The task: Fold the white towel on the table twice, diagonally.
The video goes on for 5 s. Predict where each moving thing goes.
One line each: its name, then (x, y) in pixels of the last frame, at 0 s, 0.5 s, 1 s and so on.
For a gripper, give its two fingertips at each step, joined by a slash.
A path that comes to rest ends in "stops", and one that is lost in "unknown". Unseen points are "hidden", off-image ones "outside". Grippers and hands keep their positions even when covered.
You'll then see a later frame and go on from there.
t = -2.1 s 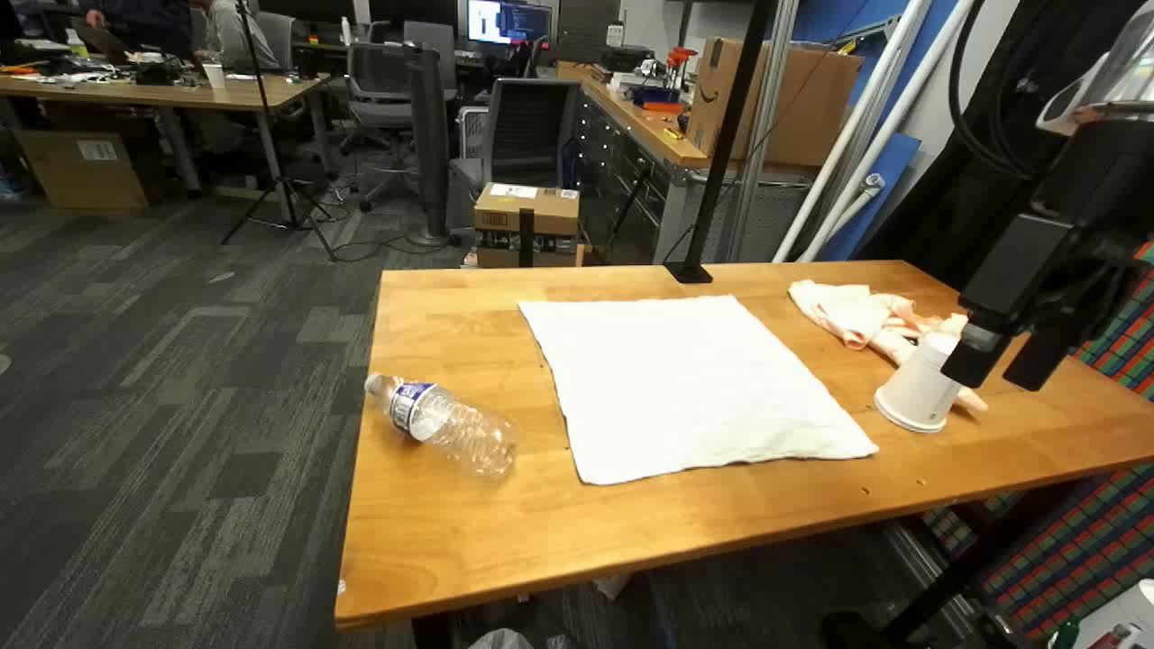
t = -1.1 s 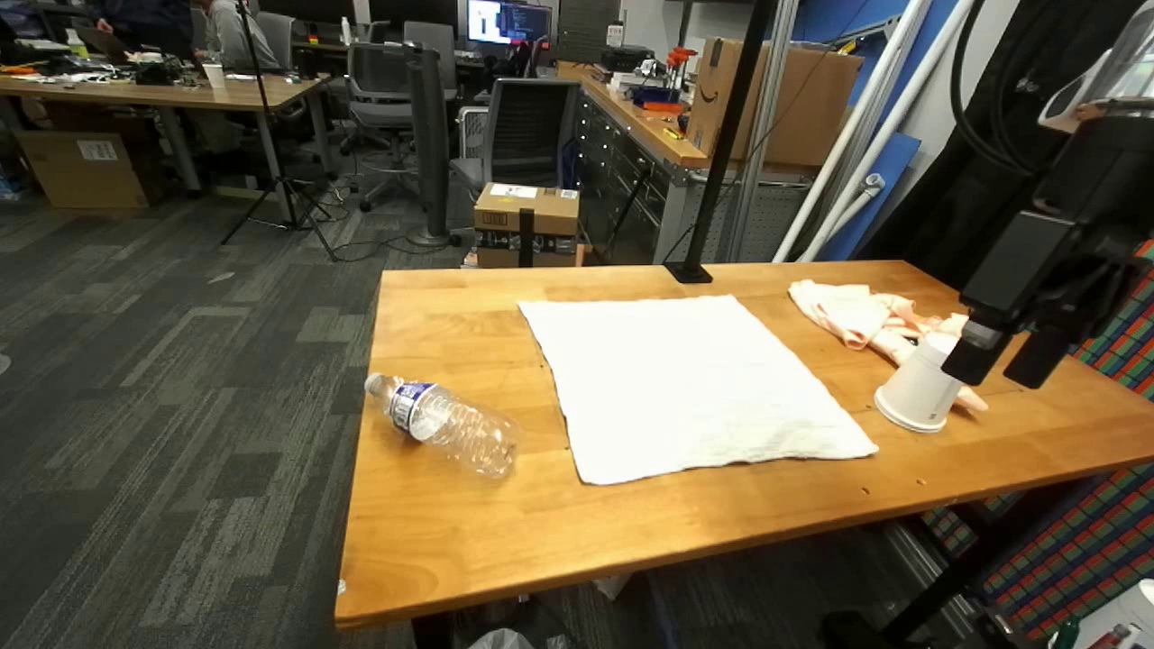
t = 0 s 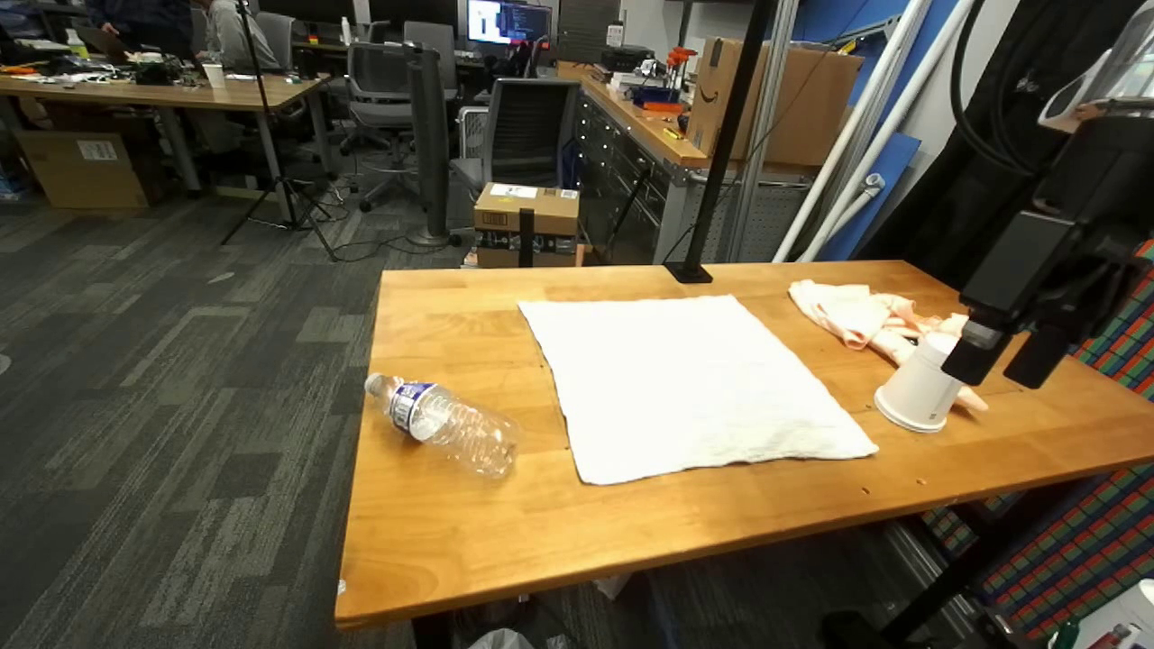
gripper: (1020, 380)/(964, 379) (1020, 380)/(964, 379) (1020, 380)/(964, 379) (1020, 382)/(963, 381) (935, 353)/(875, 357) (900, 333)/(842, 346) (952, 332)/(890, 349) (938, 354)/(876, 360) (890, 383)/(831, 379) (878, 405)/(820, 403) (876, 430)/(819, 430)

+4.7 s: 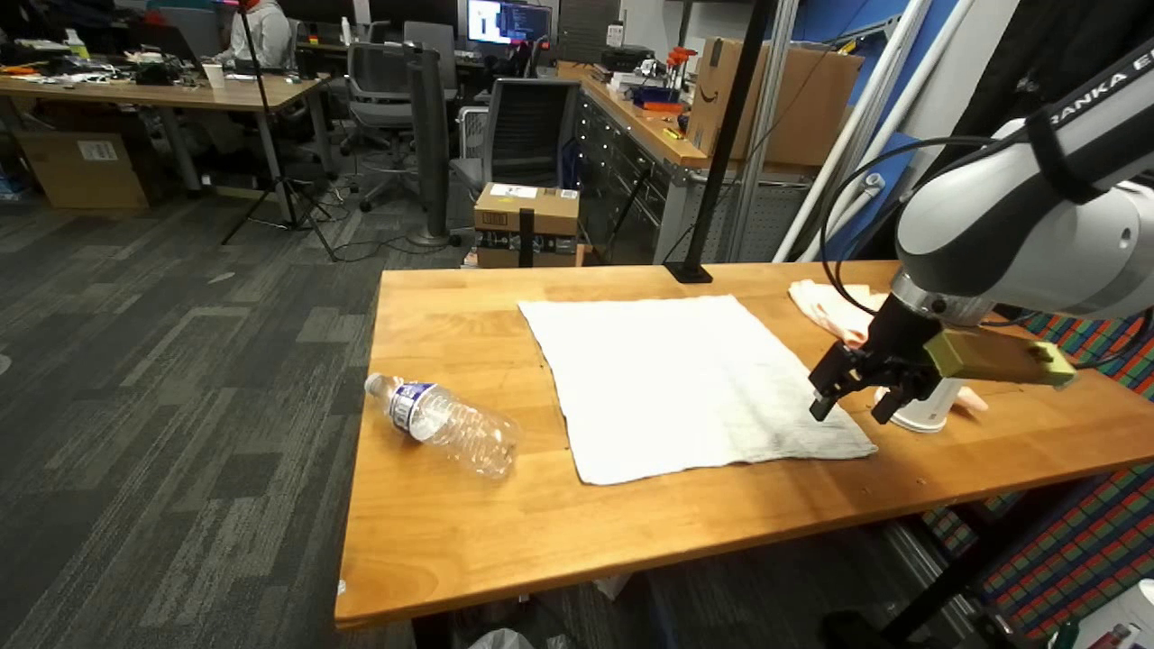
gripper: (876, 418)/(819, 417) (879, 441)/(823, 441) (885, 457)/(829, 457) (884, 457)/(827, 455) (879, 447)/(822, 444) (876, 441)/(819, 438) (871, 445)/(814, 442) (863, 449)/(822, 447) (848, 450)/(840, 450) (877, 444)/(870, 444) (852, 380)/(844, 382)

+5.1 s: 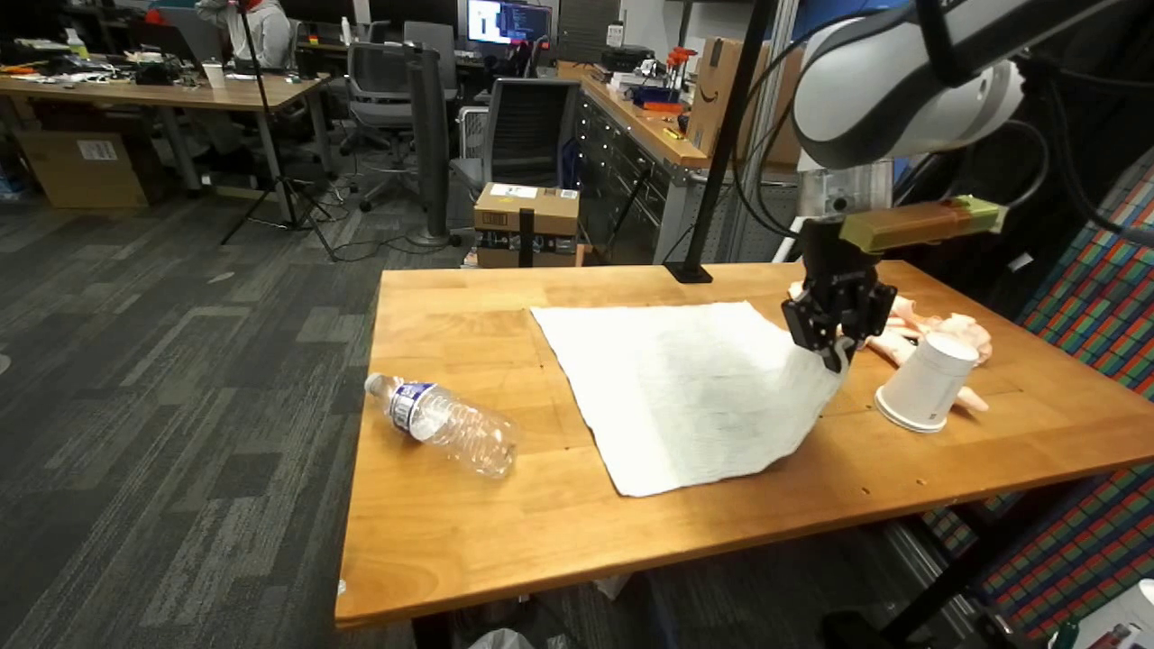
white towel: (691, 391) (660, 388) (644, 379) (632, 368) stops
gripper: (844, 371)/(836, 373) (764, 323)/(757, 325) (686, 287)/(679, 288) (625, 261)/(618, 261) (615, 254)/(575, 256) (660, 239)/(601, 240) (709, 220)/(656, 224) (741, 238)/(690, 240) (728, 253)/(679, 256) (717, 293)/(670, 297) (713, 312)/(668, 316)

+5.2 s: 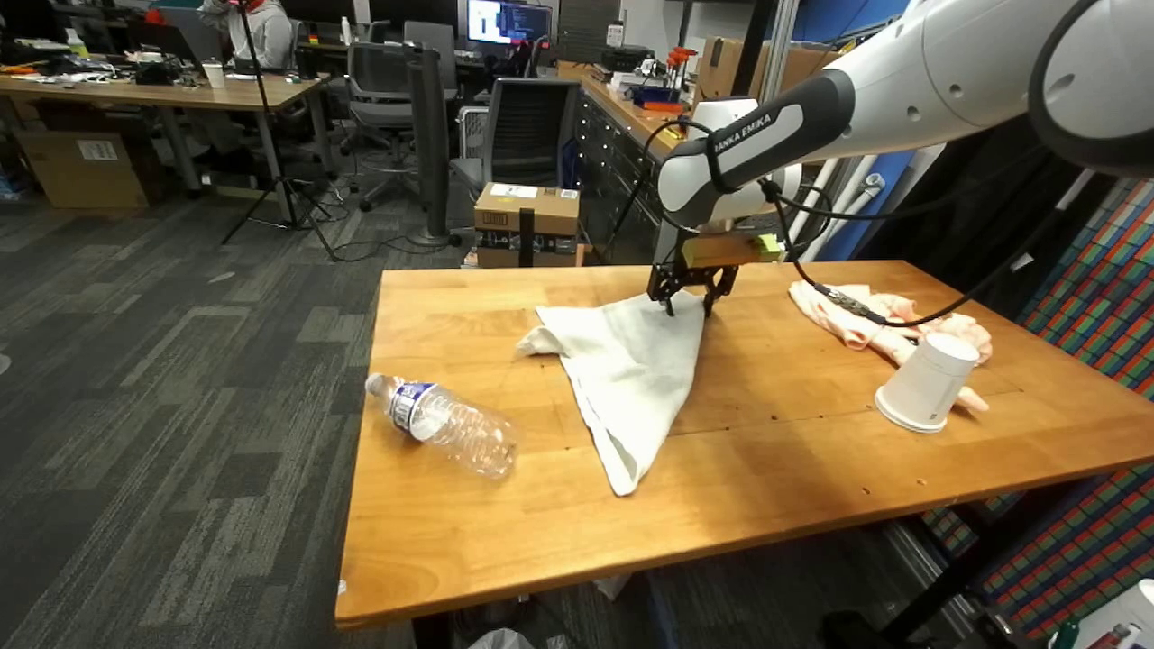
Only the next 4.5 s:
white towel: (627, 370) (630, 366) (633, 357) (642, 340) (643, 351) (649, 370) (655, 388) (653, 393) stops
gripper: (707, 314)/(671, 318) (690, 309)/(680, 311) (679, 258)/(676, 259) (679, 232)/(676, 232) (701, 278)/(697, 278) (696, 299)/(691, 300) (701, 315)/(680, 323) (731, 304)/(667, 329) (798, 268)/(716, 279) (886, 254)/(815, 245)

